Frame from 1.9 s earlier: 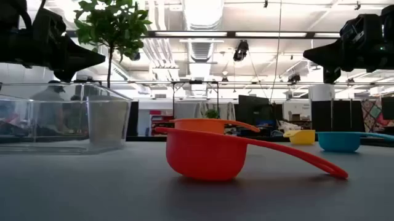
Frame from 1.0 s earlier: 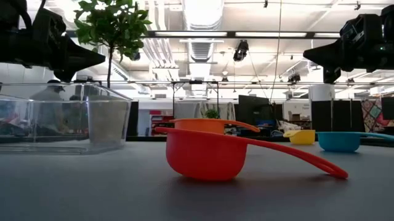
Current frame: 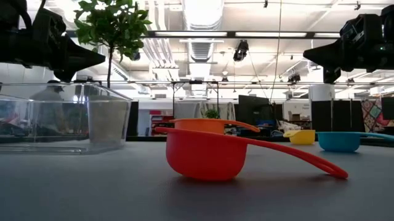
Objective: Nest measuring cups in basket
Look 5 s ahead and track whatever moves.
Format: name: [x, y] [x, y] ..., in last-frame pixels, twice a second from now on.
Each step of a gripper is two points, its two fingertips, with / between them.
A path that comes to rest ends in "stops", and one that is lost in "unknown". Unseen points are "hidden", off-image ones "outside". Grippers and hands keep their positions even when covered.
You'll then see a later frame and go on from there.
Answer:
robot's left gripper: [105, 60]/[105, 60] [105, 60]/[105, 60] [105, 60]/[105, 60] [103, 49]/[103, 49] [100, 37]/[100, 37] outside outside outside outside outside outside

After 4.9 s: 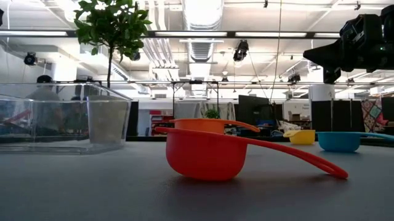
green measuring cup: hidden hidden [49, 46] [156, 45] [190, 80] [199, 107] [209, 124] [211, 128] stops
robot's left gripper: outside outside [116, 40]/[110, 29] [195, 31]/[195, 25] [222, 64]/[223, 62] [232, 95]/[232, 96] [240, 95]/[242, 96] [237, 77]/[242, 78] [225, 101]/[233, 101] [203, 106]/[209, 109] [197, 117]/[197, 123]

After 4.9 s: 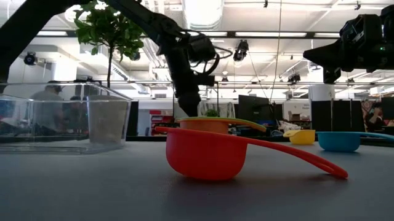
dark purple measuring cup: hidden hidden hidden hidden [207, 77] [196, 82] [200, 95] [203, 107] [204, 122] stops
robot's left gripper: [195, 116]/[196, 121] [199, 125]/[198, 130] [201, 133]/[201, 134] [208, 93]/[208, 93] [209, 74]/[209, 74] [203, 76]/[203, 76] [209, 87]/[209, 87] [209, 99]/[211, 98] [204, 90]/[216, 83] [191, 85]/[201, 81] [184, 99]/[191, 97]

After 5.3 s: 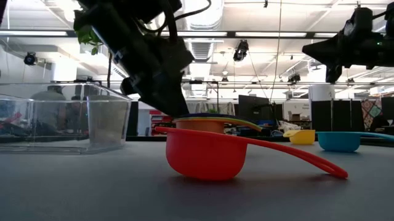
yellow measuring cup: [301, 136] [301, 136] [301, 136] [301, 136] [300, 134] [293, 125] [284, 112] [264, 84] [245, 57] [239, 47] [238, 46]
robot's left gripper: [179, 118]/[186, 117] [180, 75]/[187, 73] [185, 56]/[190, 50] [187, 54]/[191, 48] [186, 56]/[191, 49] [187, 55]/[191, 49] [187, 56]/[191, 49] [195, 44]/[200, 33] [206, 39]/[219, 18] [214, 51]/[225, 34] [227, 47]/[227, 46]
robot's right gripper: [300, 58]/[300, 58] [302, 49]/[302, 49] [301, 82]/[301, 84] [304, 120]/[304, 118] [306, 126]/[305, 122] [303, 140]/[303, 138] [280, 105]/[280, 105] [260, 61]/[260, 61] [246, 64]/[246, 64] [241, 58]/[241, 58] [240, 59]/[240, 59]

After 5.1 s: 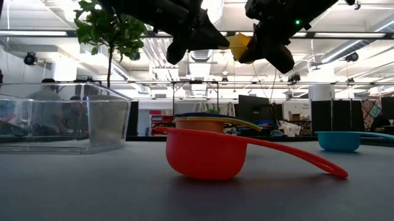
yellow measuring cup: [238, 46] [230, 44] [227, 3] [238, 6] [241, 7] [241, 13] [220, 32] [205, 48] [207, 56] [207, 73] [207, 90]
robot's left gripper: [227, 46]/[227, 45] [222, 44]/[222, 44] [221, 6]/[221, 6] [241, 11]/[241, 11] [245, 13]/[245, 13] [218, 25]/[221, 18] [197, 26]/[204, 15] [190, 52]/[195, 50] [198, 47]/[198, 47] [200, 73]/[201, 73] [194, 108]/[195, 107]
robot's right gripper: [241, 59]/[241, 58] [256, 28]/[258, 27] outside outside/[243, 14] outside/[239, 0] [246, 10]/[246, 10] [218, 43]/[218, 43] [205, 56]/[205, 56] [232, 45]/[232, 52] [272, 23]/[271, 32] [291, 30]/[289, 40]

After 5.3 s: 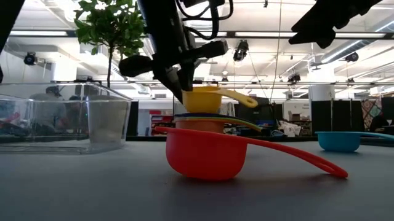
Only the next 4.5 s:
yellow measuring cup: [207, 100] [206, 112] [206, 114] [206, 114] [206, 114] [206, 116] stops
robot's left gripper: [187, 104]/[188, 104] [178, 106]/[188, 105] [175, 74]/[196, 70] [193, 71]/[200, 67] [199, 90]/[199, 90] [201, 106]/[201, 106] [206, 92]/[206, 92] [204, 45]/[204, 45] [196, 46]/[206, 38] [189, 43]/[199, 34]
robot's right gripper: [292, 30]/[290, 40] [292, 27]/[289, 37] [289, 27]/[287, 37] [271, 23]/[268, 32] [266, 19]/[264, 29] [264, 21]/[263, 31] [270, 33]/[269, 42] [324, 84]/[325, 88] [338, 83]/[341, 90] [349, 96]/[356, 104]

